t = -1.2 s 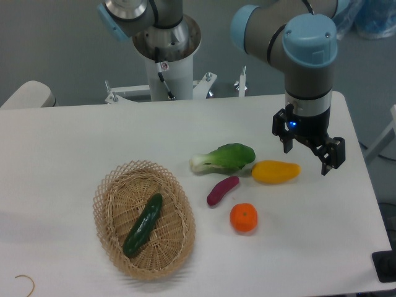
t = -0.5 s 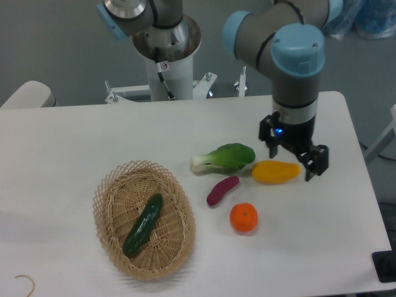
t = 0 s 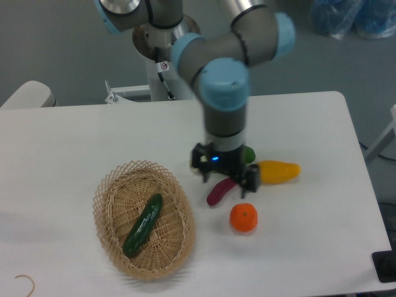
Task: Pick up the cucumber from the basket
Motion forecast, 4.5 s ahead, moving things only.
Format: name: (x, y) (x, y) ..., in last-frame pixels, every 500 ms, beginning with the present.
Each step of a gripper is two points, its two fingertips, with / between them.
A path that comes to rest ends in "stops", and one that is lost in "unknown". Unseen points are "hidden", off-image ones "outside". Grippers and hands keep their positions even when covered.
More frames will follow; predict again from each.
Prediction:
dark green cucumber: (143, 225) (143, 225) (143, 225) (143, 225) (143, 225) (142, 225) (158, 225) (197, 218) (262, 194) (294, 178)
gripper: (242, 196)/(207, 181) (178, 205)/(144, 195) (155, 220)/(124, 206) (154, 225)/(126, 209) (156, 228)/(129, 213) (152, 227)/(137, 219) (150, 227)/(144, 224) (199, 223)/(192, 221) (272, 194)/(264, 191) (312, 179)/(304, 175)

